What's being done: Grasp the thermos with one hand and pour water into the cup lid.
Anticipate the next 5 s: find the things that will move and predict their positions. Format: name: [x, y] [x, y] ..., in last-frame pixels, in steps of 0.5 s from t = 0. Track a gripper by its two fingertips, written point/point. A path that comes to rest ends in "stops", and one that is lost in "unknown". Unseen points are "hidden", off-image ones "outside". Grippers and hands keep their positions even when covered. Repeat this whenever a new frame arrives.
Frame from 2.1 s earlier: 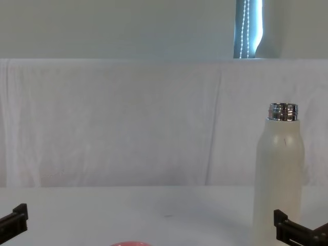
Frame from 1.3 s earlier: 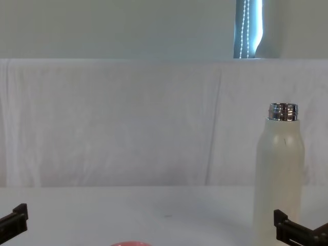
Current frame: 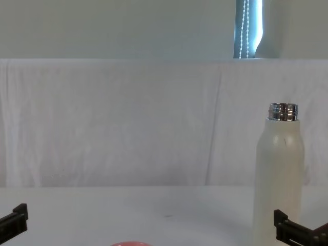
robot's right gripper: [276, 209]/outside [277, 209]/outside [281, 208]/outside [278, 202]/[326, 198] [278, 199]/[322, 195] [271, 195]/[313, 193] [269, 195]/[309, 194] [265, 191]/[304, 189] [261, 192]/[300, 190] [255, 190]/[293, 187] [250, 188]/[287, 186]

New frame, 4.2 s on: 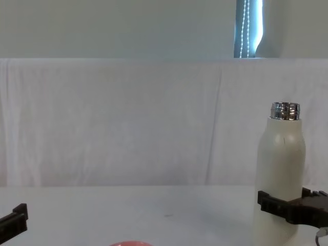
cream thermos with steel neck: [280, 181] [277, 181] [274, 181] [274, 181] [274, 181] [273, 177] [270, 168] [263, 157] [259, 154] [255, 165] [247, 178]
robot's right gripper: [259, 192]/[298, 189] [252, 188]/[290, 185] [249, 188]/[287, 186] [250, 188]/[287, 185] [250, 188]/[286, 186] [249, 188]/[286, 186] [247, 177]/[283, 170] [241, 177]/[278, 157] [242, 177]/[278, 148] [244, 191]/[278, 155] [243, 206]/[273, 162]

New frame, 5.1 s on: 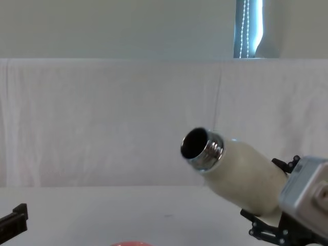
cream thermos with steel neck: [245, 180] [236, 186] [226, 194] [222, 200] [218, 206] [213, 207] [209, 207] [208, 208] [207, 208] stops
robot's right gripper: [241, 207]/[271, 162] [236, 212]/[261, 163] [229, 219]/[250, 167] [227, 228]/[244, 175] [226, 226]/[240, 173] [223, 227]/[236, 174] [219, 227]/[231, 174] [217, 227]/[229, 174] [217, 227]/[228, 173] [217, 226]/[228, 173] [216, 225]/[226, 171]

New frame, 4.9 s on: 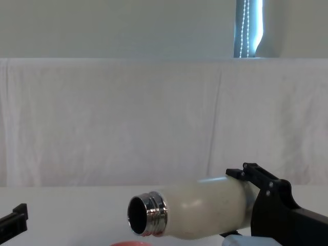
robot's right gripper: [216, 225]/[226, 171] [216, 224]/[225, 171] [217, 224]/[225, 171] [218, 225]/[226, 172] [219, 222]/[226, 170] stops

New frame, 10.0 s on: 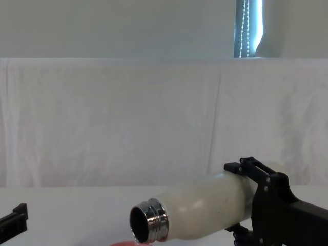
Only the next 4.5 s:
cream thermos with steel neck: [207, 204] [206, 204] [206, 205] [206, 206] [207, 206] [207, 205] [207, 206] [212, 186] [218, 160] [243, 139]
robot's right gripper: [219, 218]/[224, 166] [218, 219]/[224, 167] [218, 219]/[223, 167] [218, 220]/[224, 168] [219, 220]/[224, 168] [219, 219]/[224, 167] [219, 219]/[225, 167] [216, 213]/[226, 161] [213, 189]/[236, 140] [225, 163]/[258, 129]

